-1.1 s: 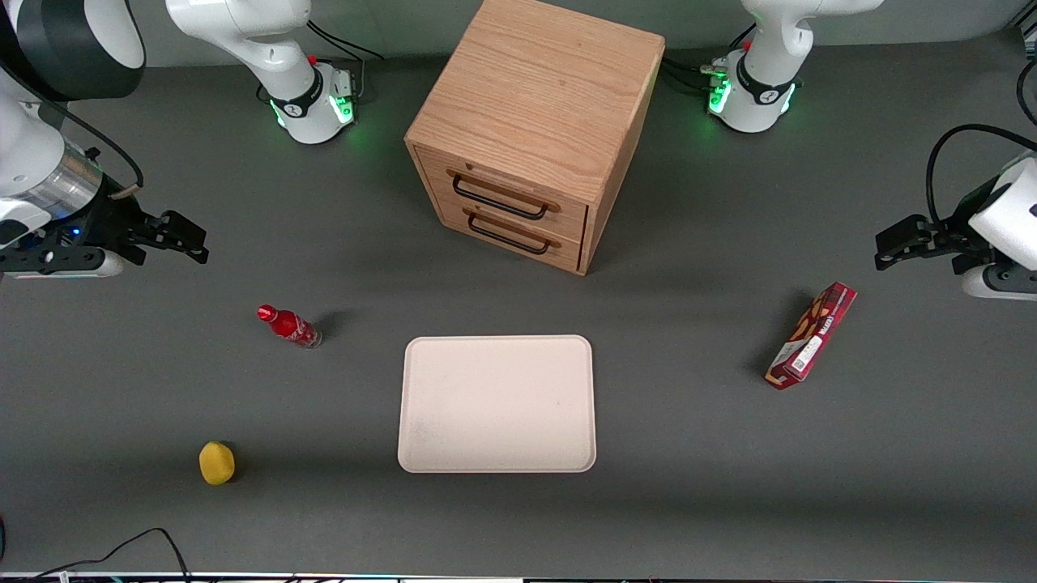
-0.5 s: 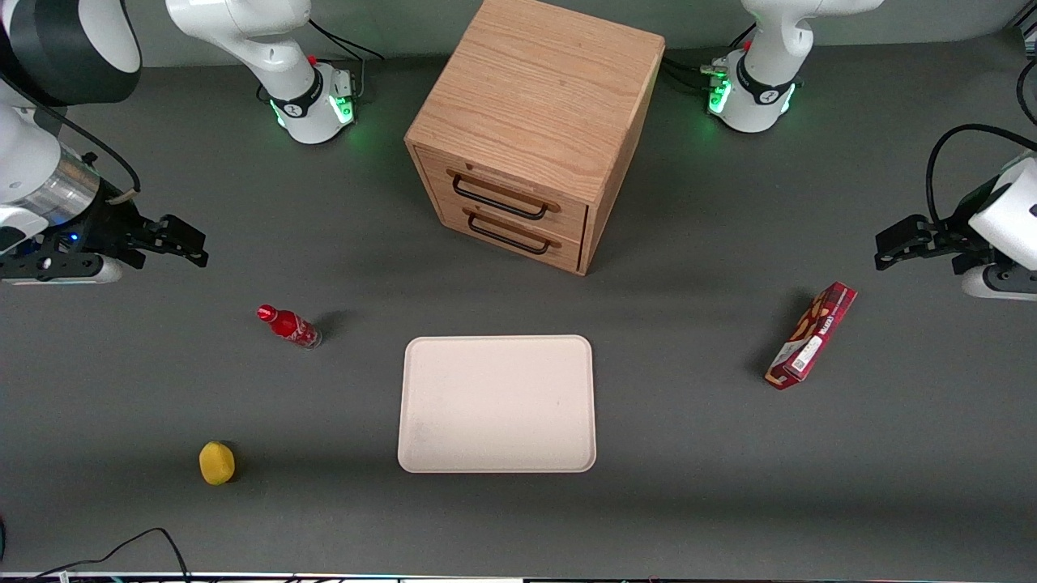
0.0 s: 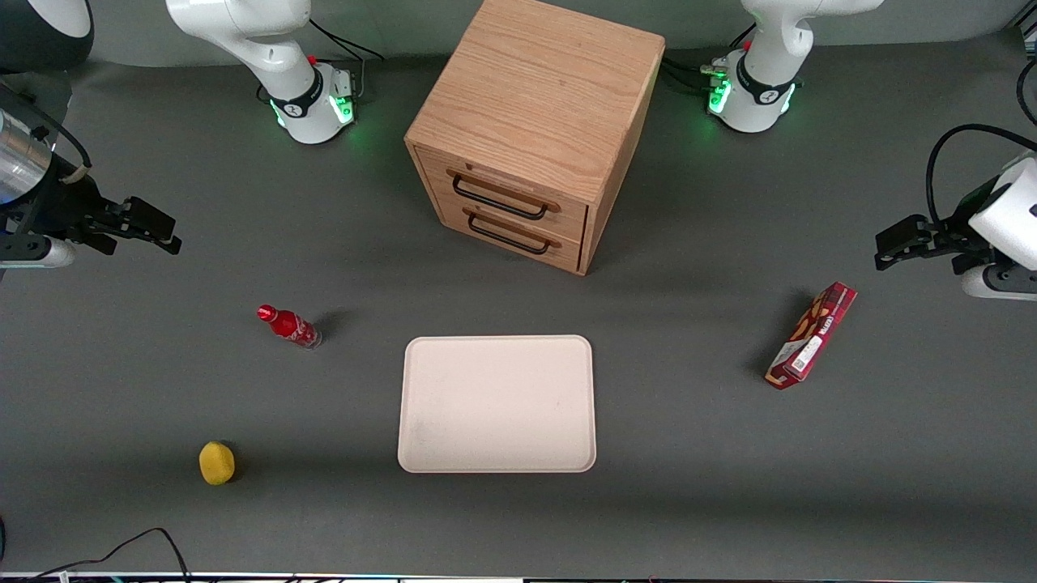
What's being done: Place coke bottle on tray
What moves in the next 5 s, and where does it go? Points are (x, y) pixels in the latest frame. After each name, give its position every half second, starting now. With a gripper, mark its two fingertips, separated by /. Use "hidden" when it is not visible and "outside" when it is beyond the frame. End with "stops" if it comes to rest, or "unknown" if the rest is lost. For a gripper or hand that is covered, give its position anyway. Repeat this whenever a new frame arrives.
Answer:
red coke bottle: (292, 327) (292, 327) (292, 327) (292, 327) (288, 326) (251, 310) (211, 293) (311, 349) (401, 411) (418, 425) (417, 432)
gripper: (118, 250)/(177, 249) (182, 291)/(234, 289) (227, 319)/(274, 316) (247, 318)/(287, 313) (260, 316)/(275, 314) (219, 303)/(236, 301) (152, 275)/(172, 273) (294, 341)/(314, 342) (376, 402)/(393, 404) (392, 412)/(408, 414) (374, 419)/(411, 424)

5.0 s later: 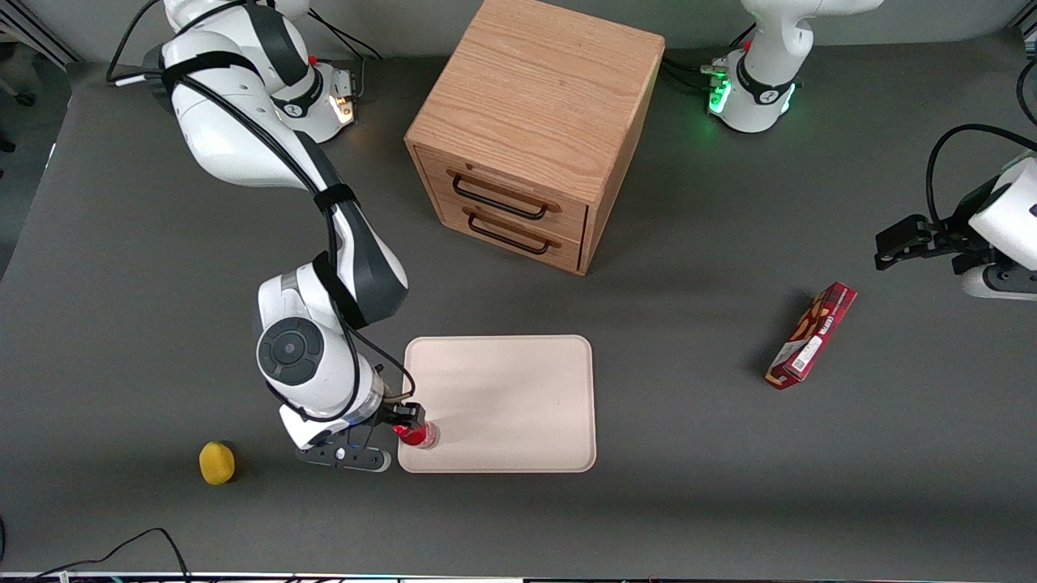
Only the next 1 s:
gripper: (372, 418)/(412, 423) (304, 366)/(357, 373) (167, 244)/(224, 246)

